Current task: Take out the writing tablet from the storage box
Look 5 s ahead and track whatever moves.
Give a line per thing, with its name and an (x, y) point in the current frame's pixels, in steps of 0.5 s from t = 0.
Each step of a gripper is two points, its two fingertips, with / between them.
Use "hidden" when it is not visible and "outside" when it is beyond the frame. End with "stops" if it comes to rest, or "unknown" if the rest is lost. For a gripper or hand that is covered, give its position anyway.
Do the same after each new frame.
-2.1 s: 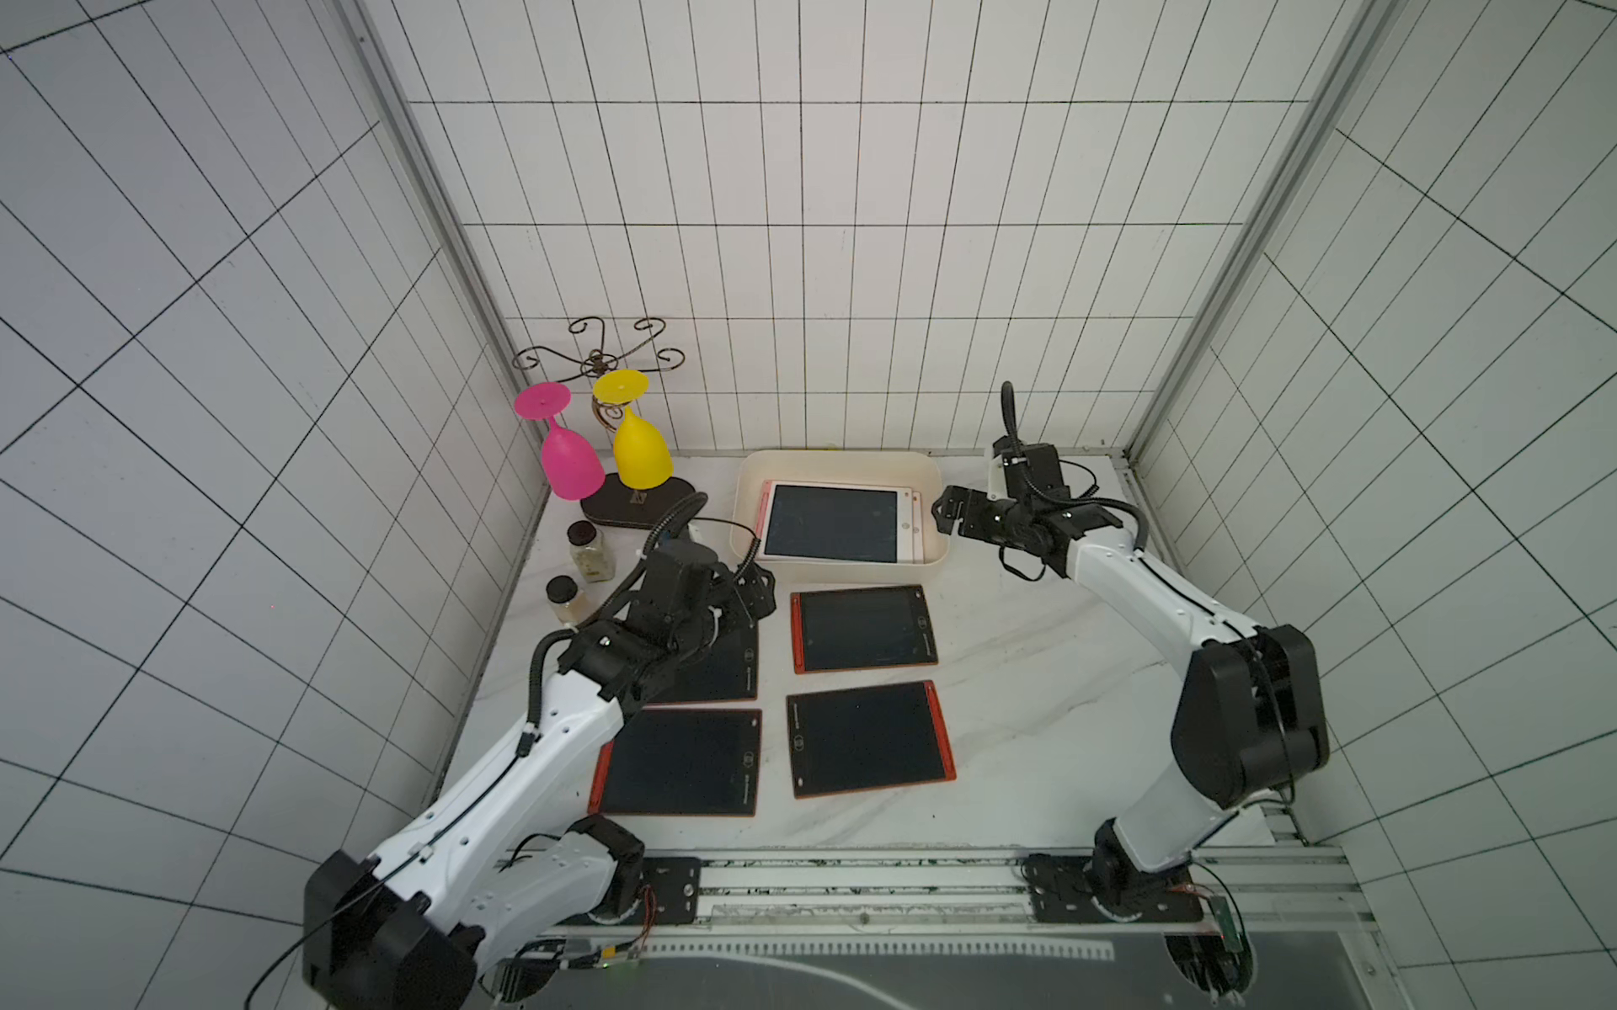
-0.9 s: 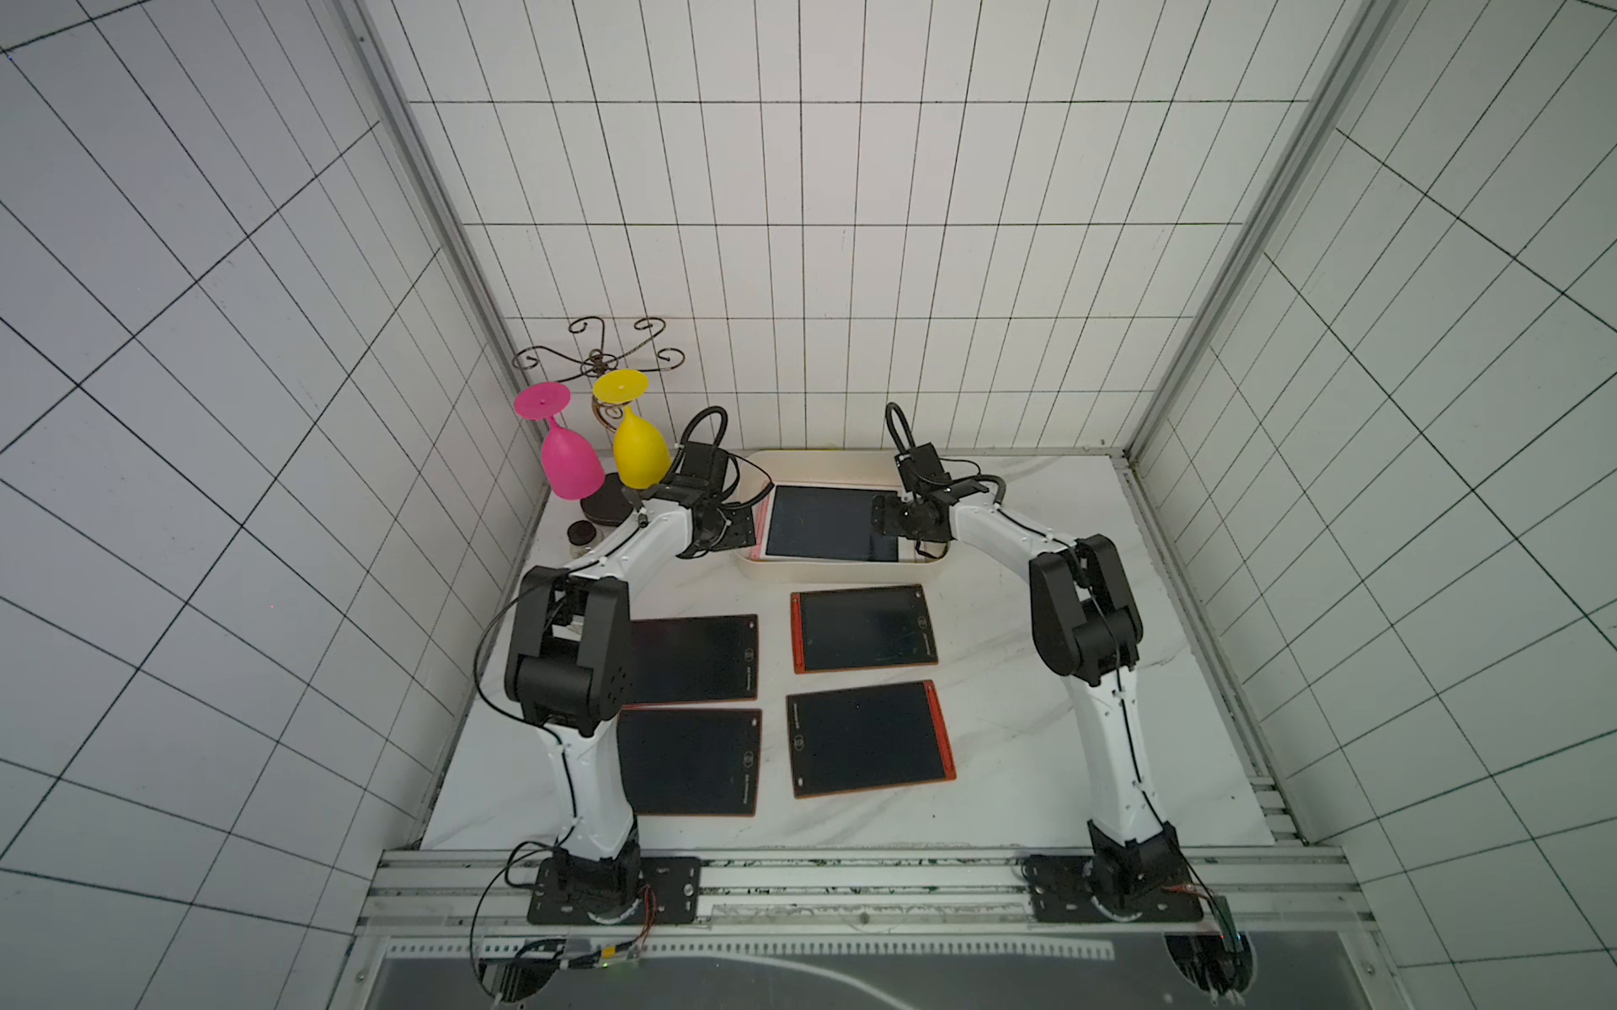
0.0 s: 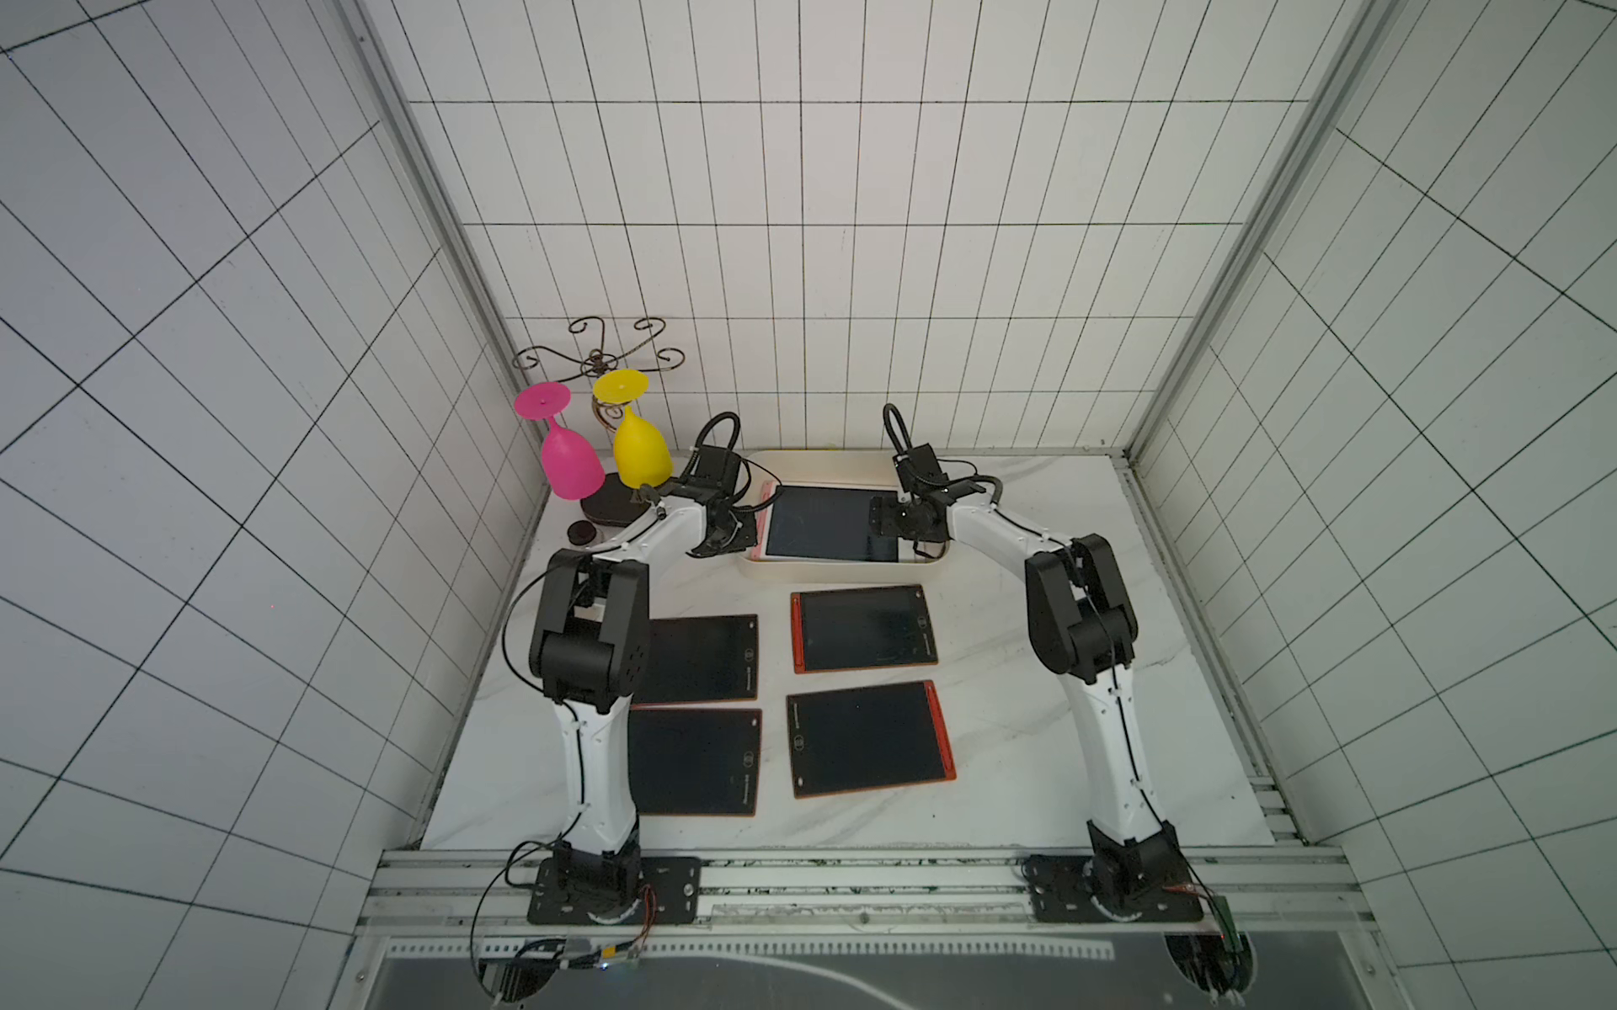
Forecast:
pink and white writing tablet: (839, 523) (829, 525) (824, 525) (821, 514) (819, 502) (819, 500) (819, 500) (819, 498) (824, 495) (844, 462) (897, 457)
right gripper: (872, 505)/(872, 530) (867, 500)/(862, 525) (872, 492)/(864, 515) (872, 480)/(868, 504) (872, 467)/(871, 492) (872, 471)/(873, 492) (872, 480)/(875, 494) (872, 485)/(877, 495) (878, 483)/(883, 493) (905, 449)/(910, 460) (963, 452)/(968, 462)

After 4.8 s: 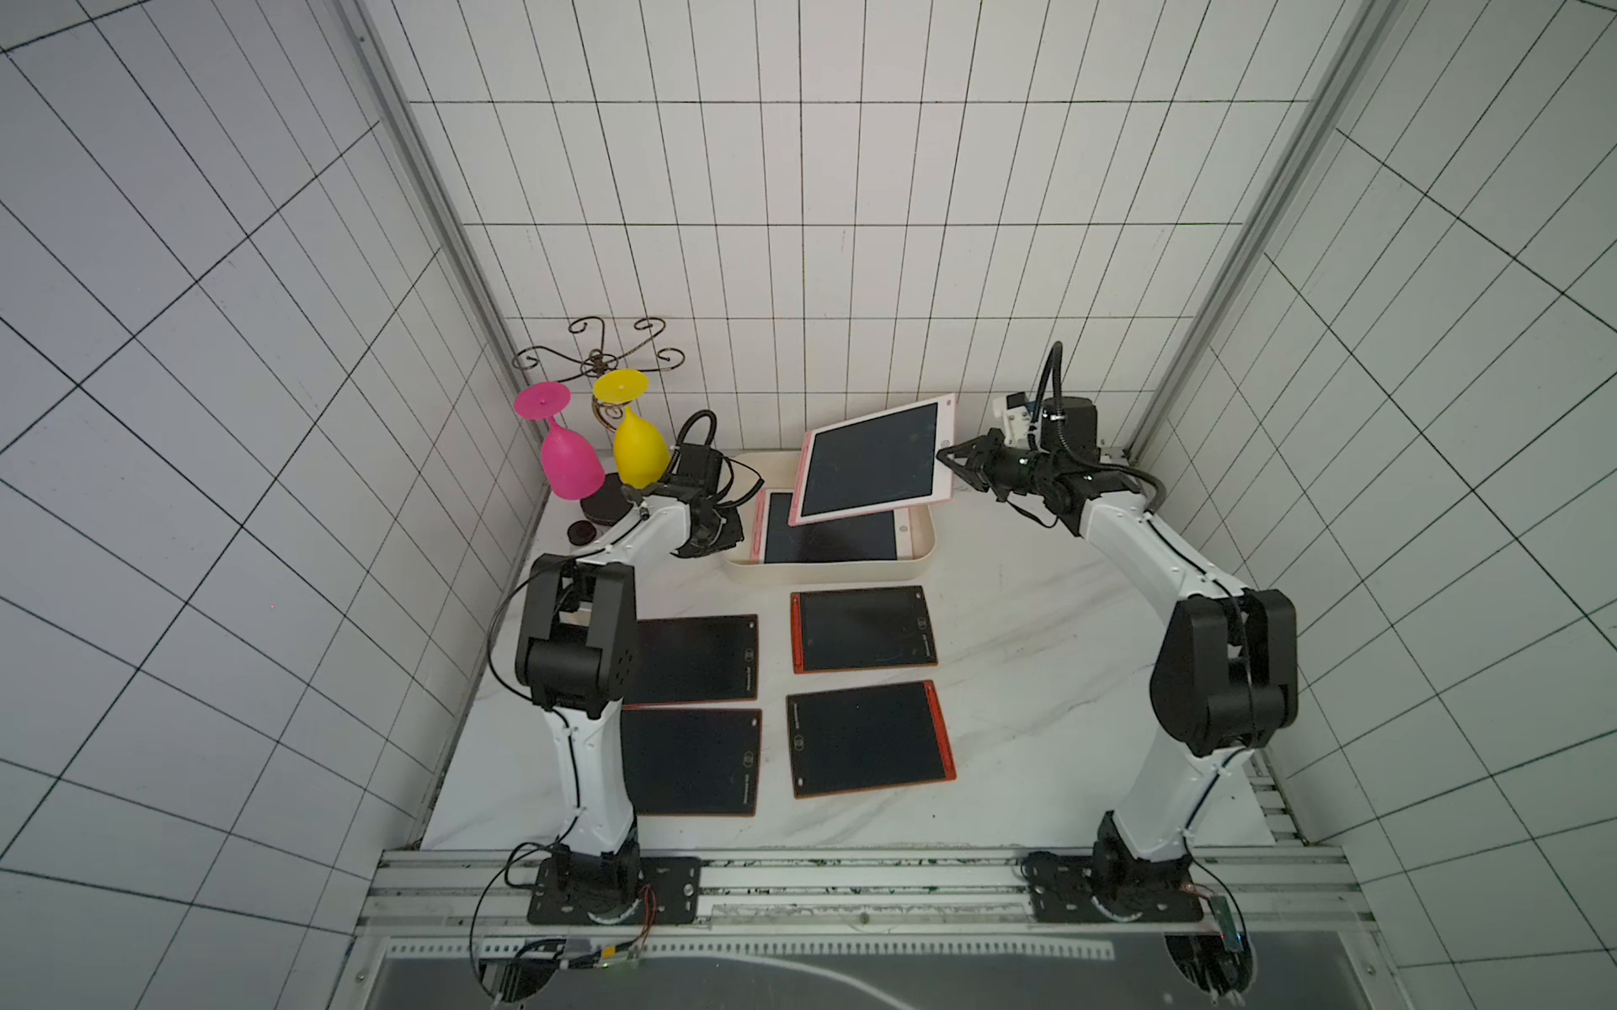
pink and white writing tablet: (874, 462) (948, 467) (1025, 481) (1096, 496) (1065, 519) (1055, 527) (1048, 531) (1041, 534) (1033, 527) stops
left gripper: (740, 518)/(740, 538) (738, 510)/(740, 530) (735, 502)/(739, 522) (733, 495)/(738, 515) (733, 495)/(738, 515) (728, 493)/(733, 513) (725, 491)/(731, 512) stops
right gripper: (937, 452)/(942, 462) (1008, 471)/(1012, 482) (1076, 499)/(1080, 511) (1138, 526)/(1140, 539) (1104, 547)/(1106, 560) (1086, 557)/(1088, 570) (1075, 561)/(1076, 577) (1065, 564)/(1065, 584) (1056, 549)/(1053, 584) (1052, 530)/(1045, 587) (1051, 521)/(1046, 591)

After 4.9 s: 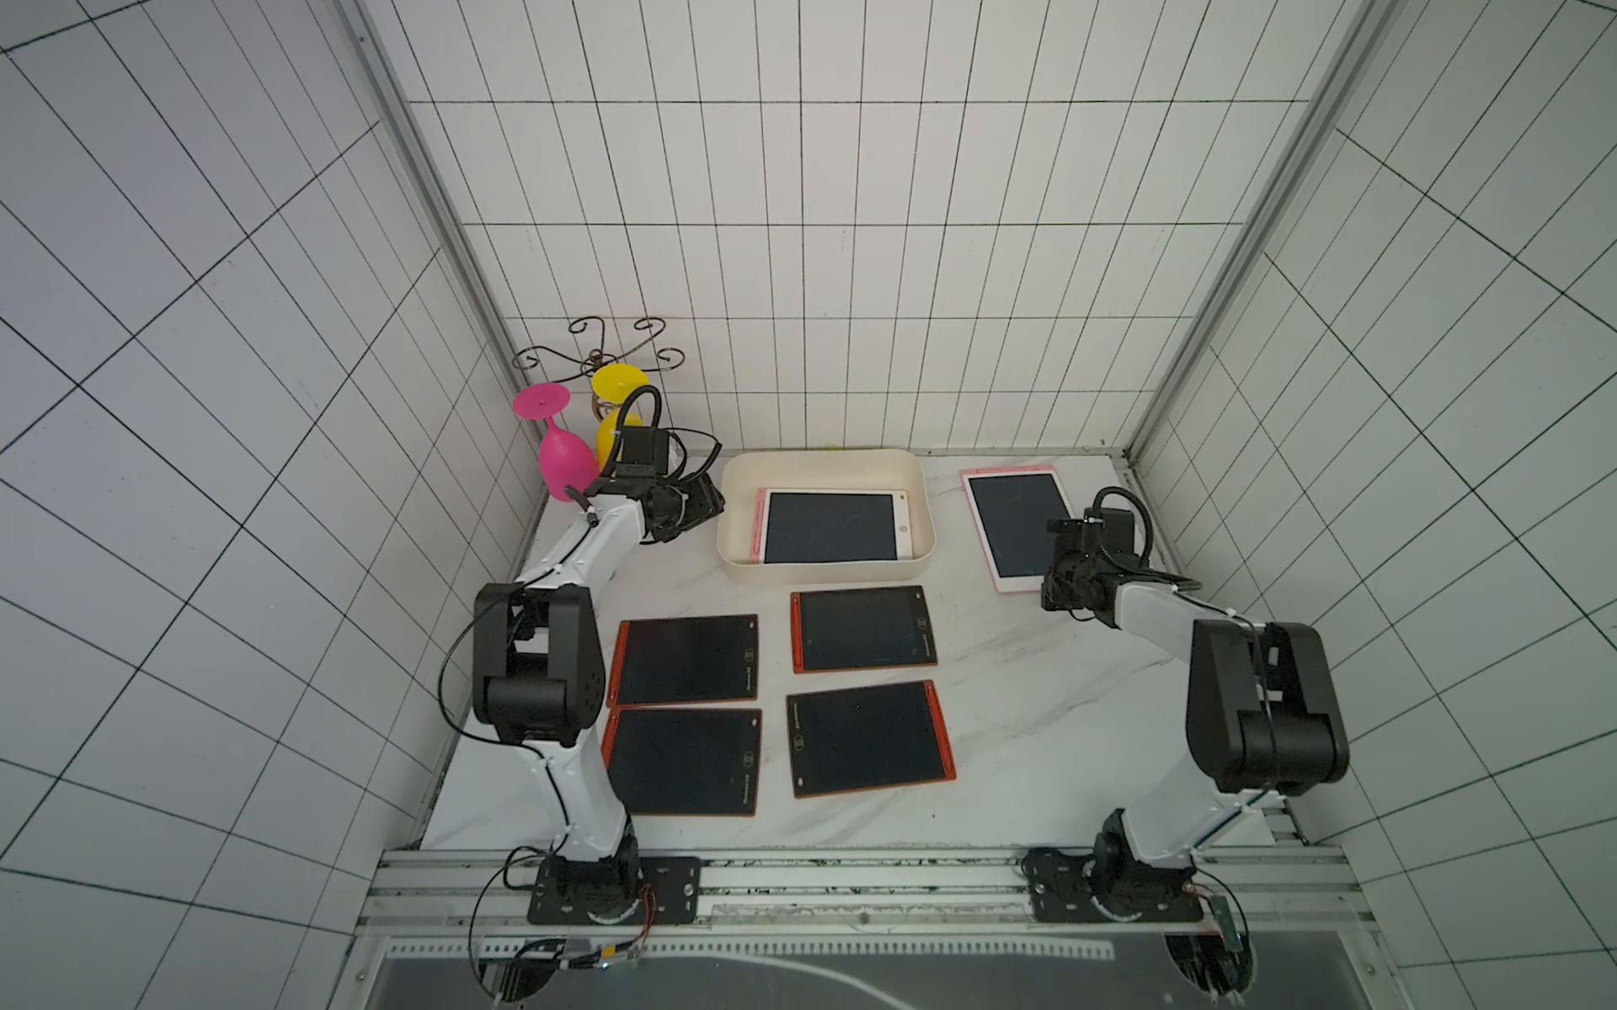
left gripper: (715, 487)/(723, 508) (715, 487)/(723, 508) (757, 490)/(759, 515) (796, 492)/(793, 523) (799, 496)/(797, 524) (802, 500)/(800, 527) (806, 505)/(803, 533) (807, 510)/(805, 536) (808, 516)/(804, 542) (812, 518)/(807, 545) (820, 512)/(817, 537)
right gripper: (1054, 523)/(1046, 593) (1043, 515)/(1046, 586) (979, 493)/(978, 541) (920, 472)/(915, 500) (921, 478)/(918, 508) stops

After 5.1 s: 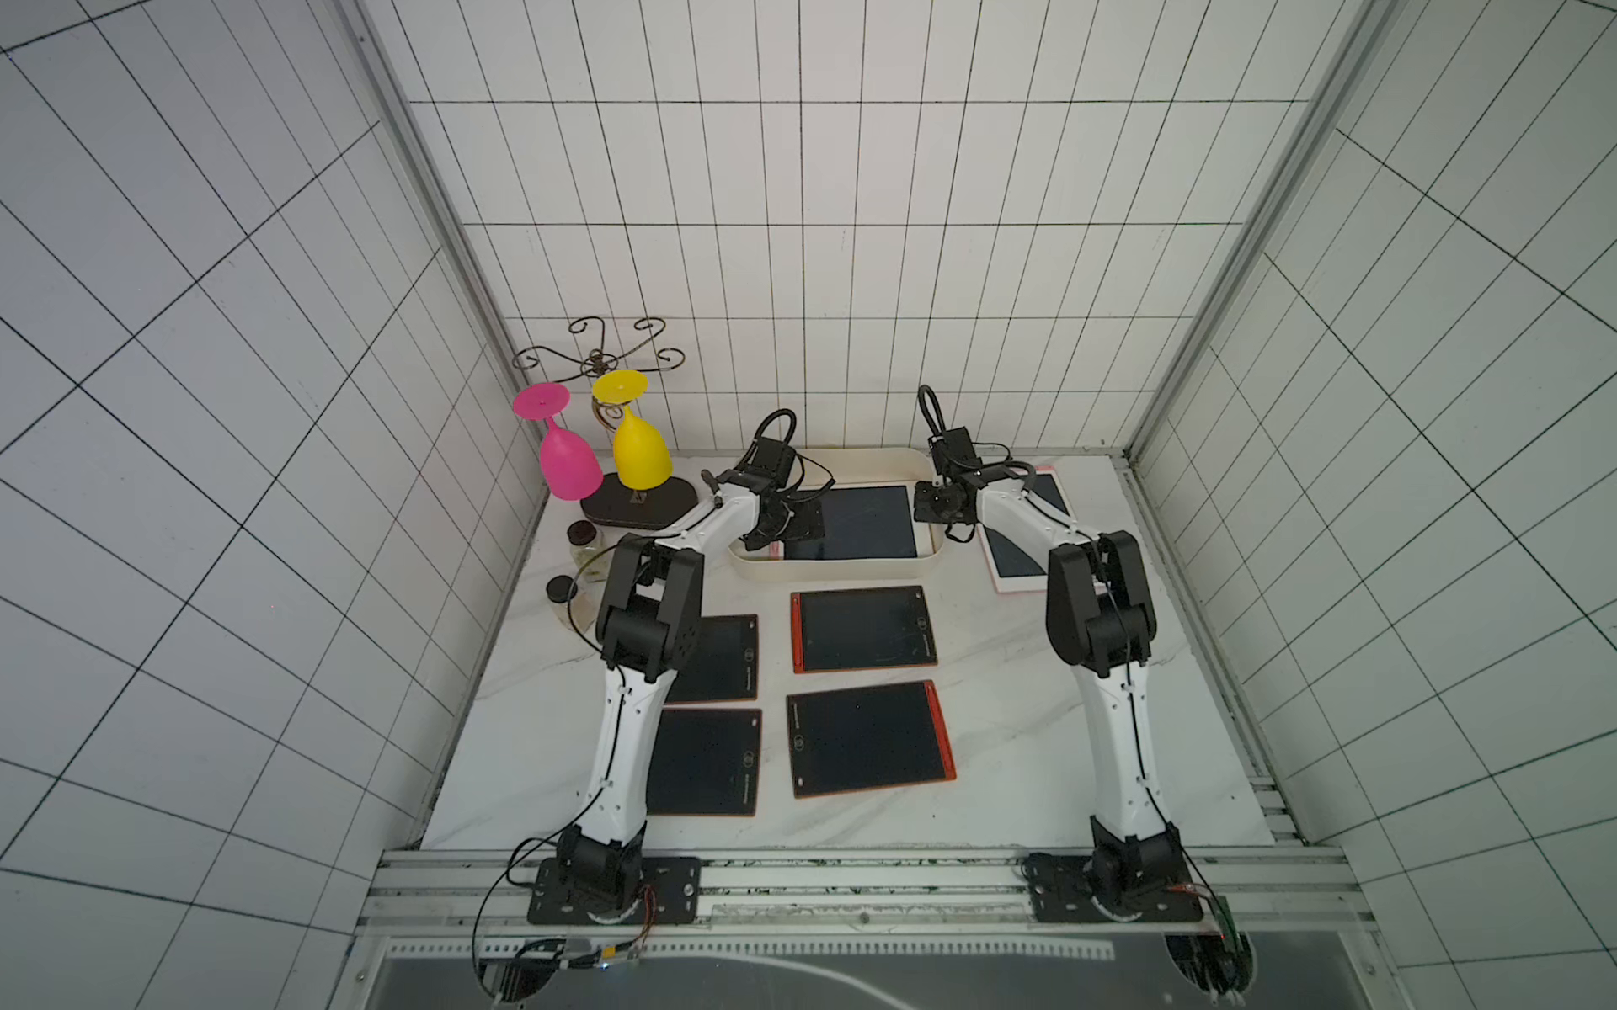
pink and white writing tablet: (852, 523) (855, 515) (855, 507) (852, 501) (852, 498) (848, 484) (841, 479) (830, 467) (824, 454) (876, 495) (948, 562)
left gripper: (821, 510)/(819, 535) (821, 485)/(822, 512) (828, 471)/(830, 497) (834, 470)/(834, 493) (819, 471)/(818, 489) (806, 469)/(803, 484) (805, 466)/(803, 479) (793, 453)/(789, 465) (781, 441)/(776, 454) (817, 486)/(812, 499) (879, 562)/(874, 576)
right gripper: (920, 490)/(917, 518) (920, 490)/(917, 518) (918, 490)/(915, 518) (915, 490)/(912, 518) (914, 490)/(911, 518) (912, 490)/(909, 518) (909, 490)/(907, 517) (907, 486)/(904, 515) (916, 465)/(912, 496) (991, 423)/(982, 454) (1033, 435)/(1026, 463)

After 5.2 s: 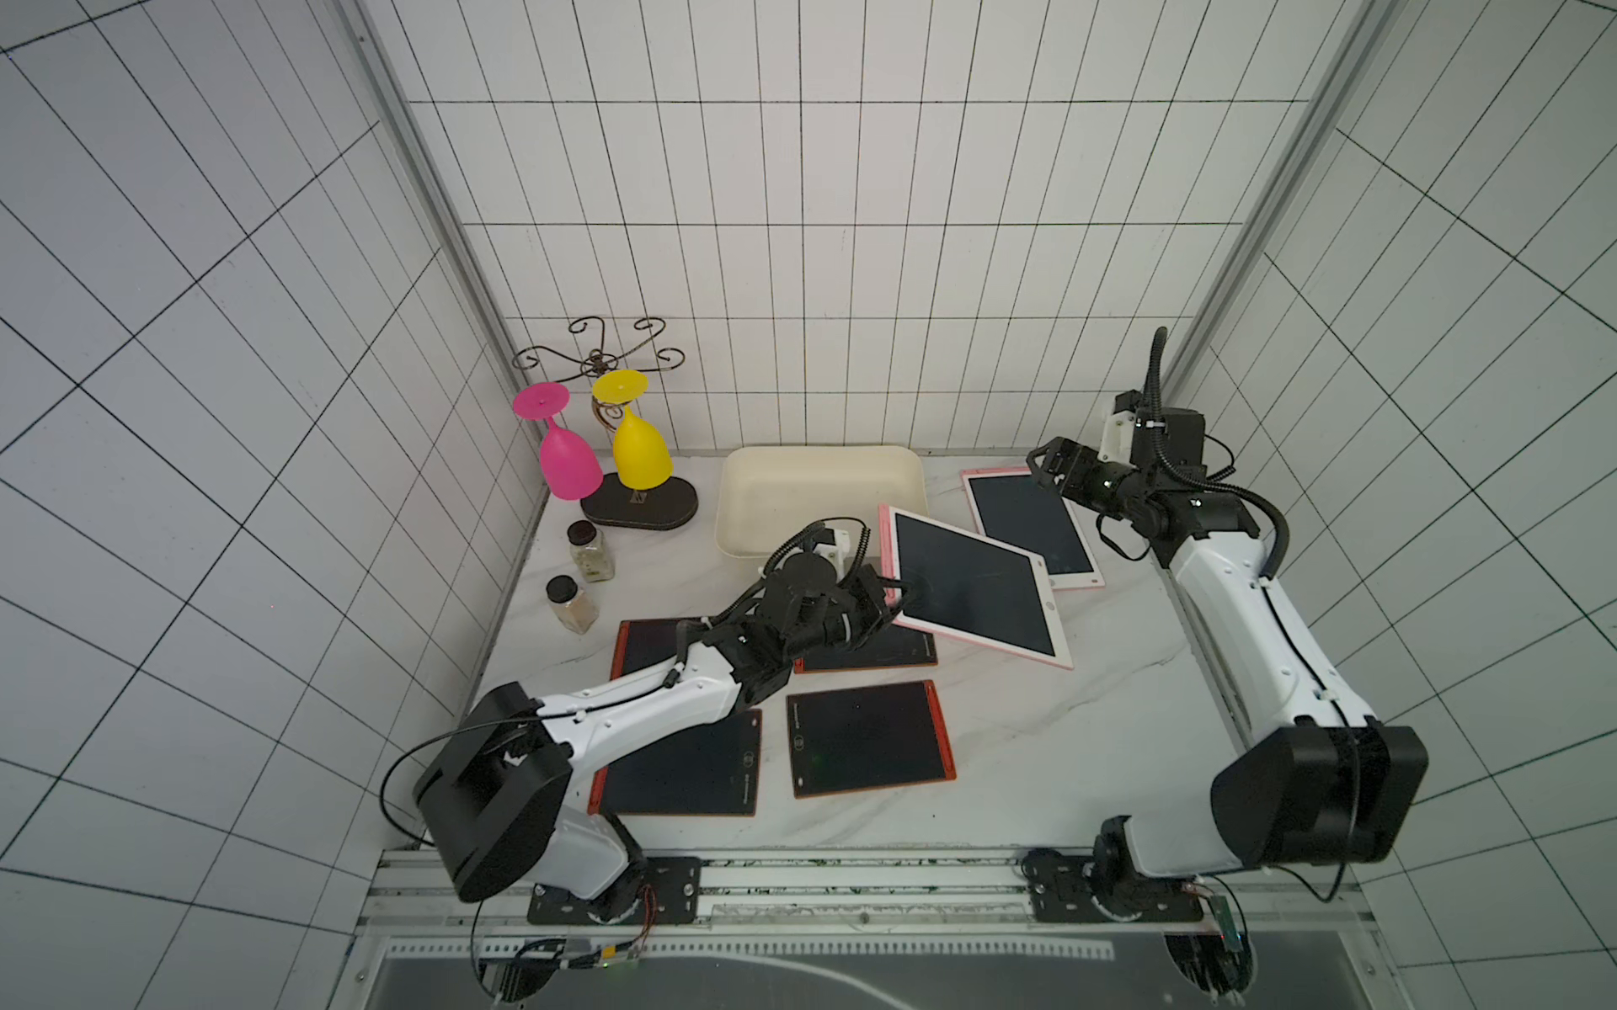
pink and white writing tablet: (975, 586) (1034, 630) (1058, 653) (1064, 659) (1062, 665) (1064, 667) (1064, 674) stops
left gripper: (902, 591)/(897, 606) (963, 627)/(956, 642) (993, 648)/(988, 663) (1003, 656)/(995, 672) (1014, 661)/(1004, 682) (1023, 664)/(1011, 689) (1013, 665)/(1006, 696) (1003, 667)/(1001, 702) (994, 615)/(990, 652) (887, 533)/(884, 571) (769, 537)/(772, 575)
right gripper: (1038, 447)/(1033, 472) (1043, 478)/(1035, 506) (1047, 493)/(1040, 521) (1051, 495)/(1043, 523) (1053, 495)/(1046, 523) (1054, 495)/(1046, 523) (1052, 496)/(1045, 524) (1051, 497)/(1043, 525) (1060, 491)/(1050, 518) (1079, 480)/(1069, 508) (1087, 492)/(1078, 520)

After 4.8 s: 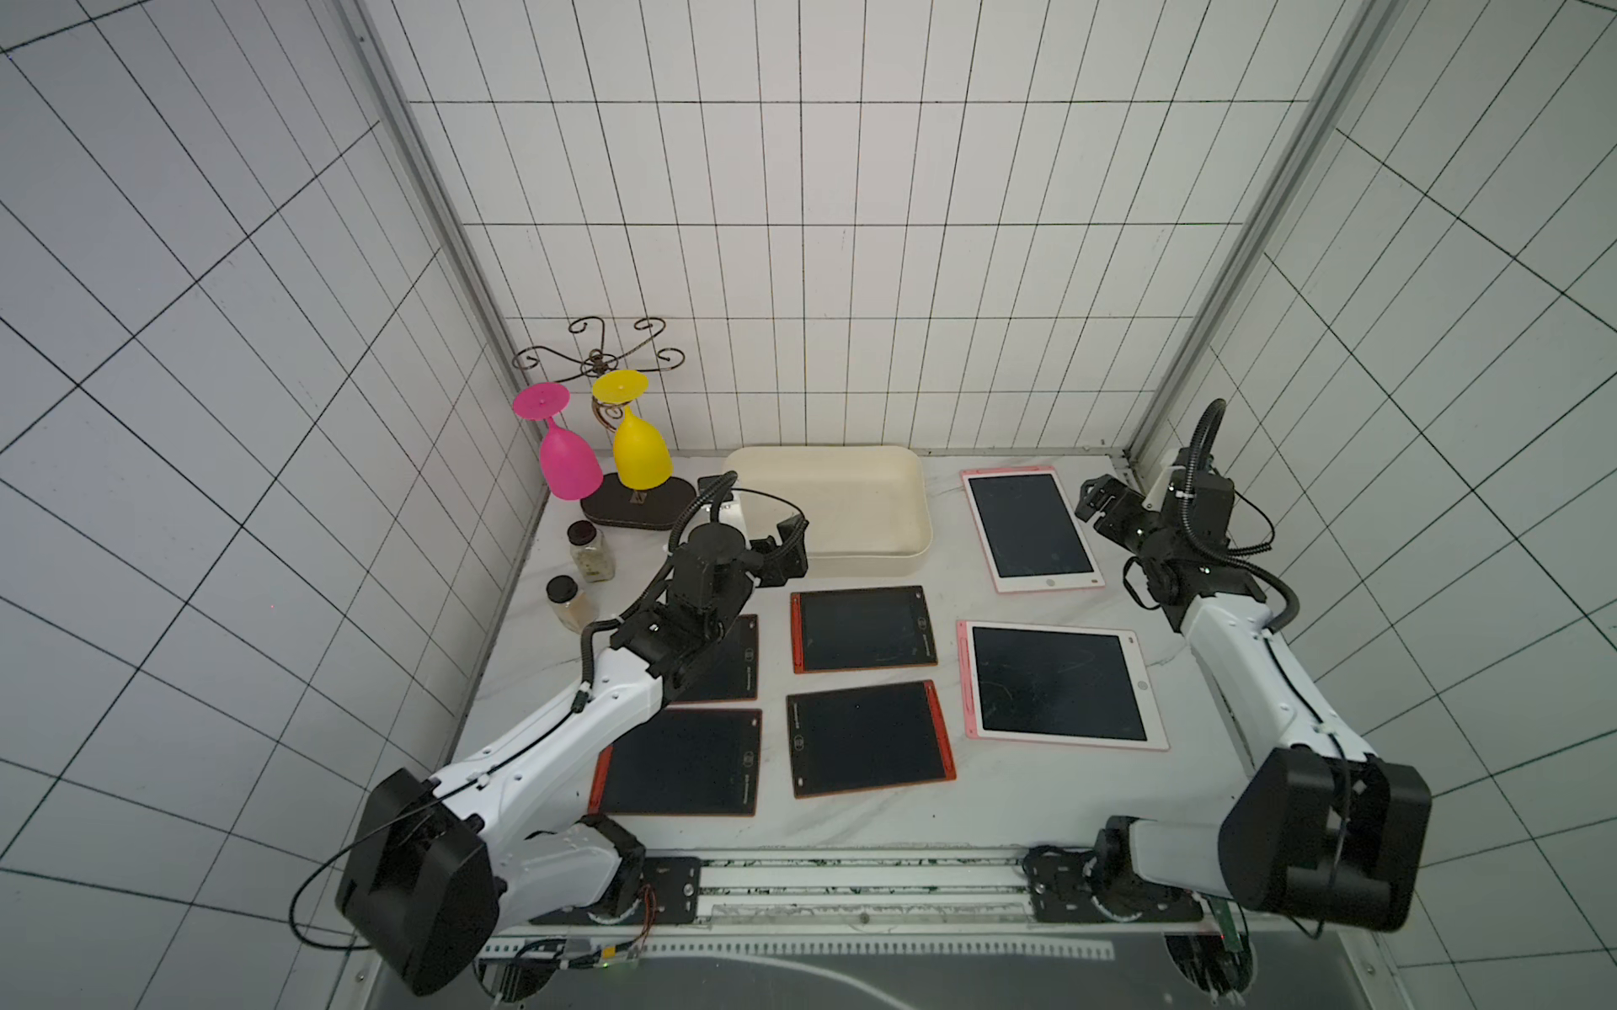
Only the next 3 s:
left gripper: (801, 523)/(801, 563) (705, 566)/(715, 598) (698, 577)/(704, 607) stops
right gripper: (1089, 485)/(1079, 513) (1084, 505)/(1076, 535) (1077, 543)/(1067, 569) (1068, 571)/(1057, 597) (1049, 587)/(1043, 623) stops

